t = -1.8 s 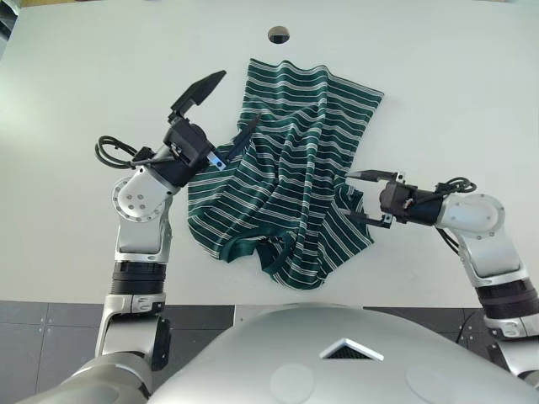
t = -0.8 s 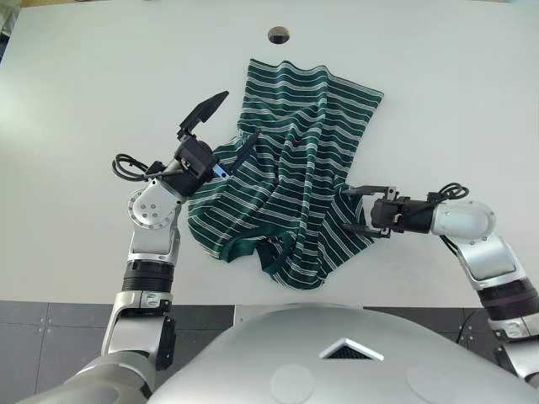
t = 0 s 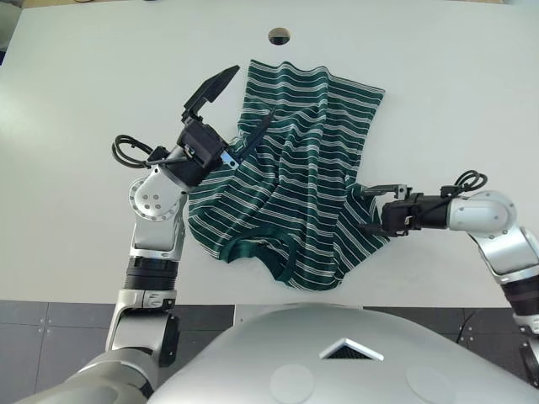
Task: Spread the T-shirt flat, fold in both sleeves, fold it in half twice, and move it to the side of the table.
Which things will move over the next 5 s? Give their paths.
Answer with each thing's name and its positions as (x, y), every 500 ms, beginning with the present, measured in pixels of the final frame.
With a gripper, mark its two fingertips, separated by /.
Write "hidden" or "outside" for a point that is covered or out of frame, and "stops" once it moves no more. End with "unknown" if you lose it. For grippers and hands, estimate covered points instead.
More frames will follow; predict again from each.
green striped T-shirt: (295, 177) (295, 177) (295, 177) (347, 190) stops
left gripper: (239, 66)/(275, 109) (145, 0)/(216, 0) (145, 8)/(200, 26) (179, 27)/(232, 59) (182, 97)/(221, 121) (201, 175)/(228, 184) (199, 198)/(224, 207) (216, 199)/(233, 205) (234, 213)/(238, 216) (232, 219)/(236, 222) (229, 211)/(234, 215)
right gripper: (359, 193)/(356, 226) (367, 104)/(349, 151) (358, 181)/(354, 216) (438, 188)/(441, 223) (439, 146)/(435, 187) (419, 166)/(418, 205) (402, 168)/(400, 210) (397, 167)/(394, 206) (395, 161)/(392, 201) (392, 120)/(378, 162) (388, 115)/(376, 157)

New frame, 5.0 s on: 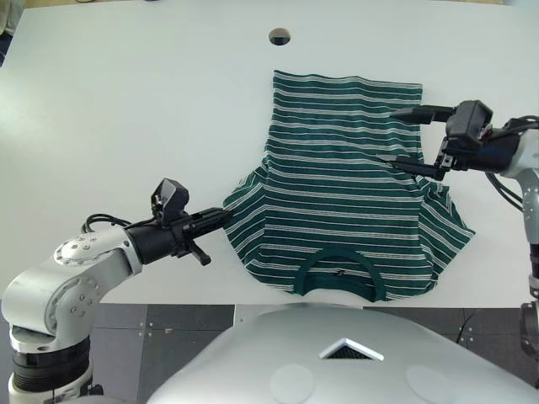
left gripper: (229, 211)/(234, 215) (291, 207)/(296, 211) (257, 140)/(278, 150) (223, 72)/(260, 89) (195, 31)/(241, 49) (180, 29)/(226, 40) (182, 26)/(228, 36) (184, 26)/(230, 35) (184, 16)/(230, 23) (181, 10)/(227, 16) (182, 21)/(226, 26)
right gripper: (388, 115)/(376, 157) (393, 103)/(378, 146) (425, 135)/(411, 169) (457, 167)/(444, 192) (471, 195)/(462, 215) (461, 215)/(457, 234) (457, 224)/(454, 235) (462, 219)/(459, 225) (454, 206)/(451, 212) (425, 199)/(421, 206) (395, 197)/(392, 210)

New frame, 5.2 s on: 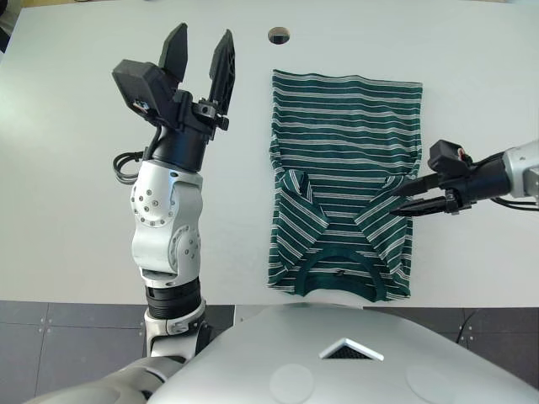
green striped T-shirt: (344, 185) (344, 185) (344, 185) (344, 185) (344, 185) (344, 186) (344, 187) (346, 192) (345, 185) (343, 167) (340, 150)
left gripper: (185, 23)/(229, 29) (249, 197)/(246, 226) (246, 235)/(232, 252) (282, 243)/(263, 266) (289, 250)/(269, 275) (287, 255)/(271, 277) (284, 261)/(278, 270) (271, 258)/(268, 265) (268, 221)/(267, 228) (274, 162)/(274, 169) (279, 103)/(282, 110)
right gripper: (391, 194)/(389, 212) (433, 231)/(435, 257) (404, 257)/(411, 279) (410, 264)/(424, 293) (405, 262)/(418, 292) (397, 263)/(407, 288) (387, 273)/(391, 283) (387, 281)/(391, 289) (393, 248)/(396, 256) (402, 187)/(402, 195) (411, 125)/(409, 134)

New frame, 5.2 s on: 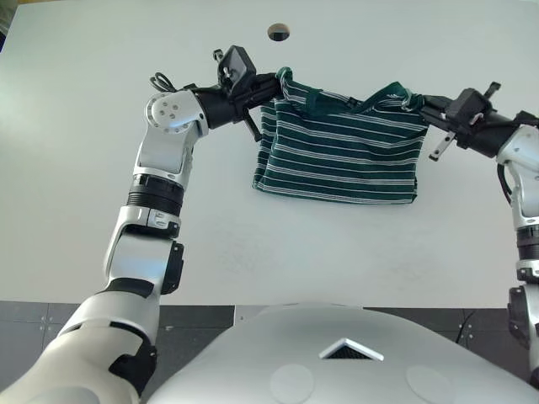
green striped T-shirt: (339, 143) (337, 144) (336, 145) (303, 167) (277, 182) (276, 181) (276, 181) (276, 181) (276, 181) (278, 181) (280, 191)
left gripper: (281, 79)/(285, 86) (241, 56)/(257, 66) (273, 110)/(269, 129) (273, 114)/(261, 138) (270, 65)/(258, 87) (244, 91)/(238, 113) (207, 225)/(203, 254) (237, 225)/(231, 256) (261, 229)/(253, 258) (262, 245)/(257, 258) (262, 258)/(258, 264)
right gripper: (414, 101)/(412, 109) (432, 61)/(411, 89) (402, 93)/(389, 129) (333, 161)/(337, 195) (286, 184)/(295, 221) (318, 175)/(322, 217) (364, 207)/(371, 244) (346, 207)/(354, 241) (332, 209)/(341, 238) (332, 225)/(339, 234) (338, 239)/(340, 245)

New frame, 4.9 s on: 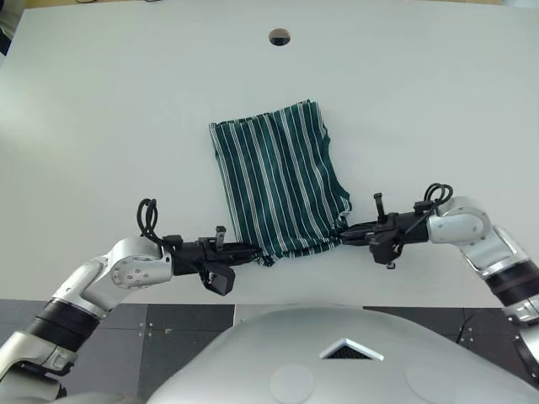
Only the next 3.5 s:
green striped T-shirt: (280, 183) (282, 223) (281, 197) (273, 188) (269, 186) (287, 180) (375, 154) (441, 141)
left gripper: (263, 250)/(259, 256) (259, 291)/(255, 299) (231, 197)/(232, 207) (218, 162)/(222, 174) (202, 127)/(210, 139) (184, 85)/(199, 97) (165, 53)/(186, 62) (55, 0)/(91, 0)
right gripper: (334, 234)/(337, 240) (351, 257)/(355, 265) (332, 176)/(334, 186) (319, 146)/(320, 161) (297, 140)/(297, 160) (294, 143)/(295, 164) (389, 104)/(388, 114) (451, 0)/(436, 6)

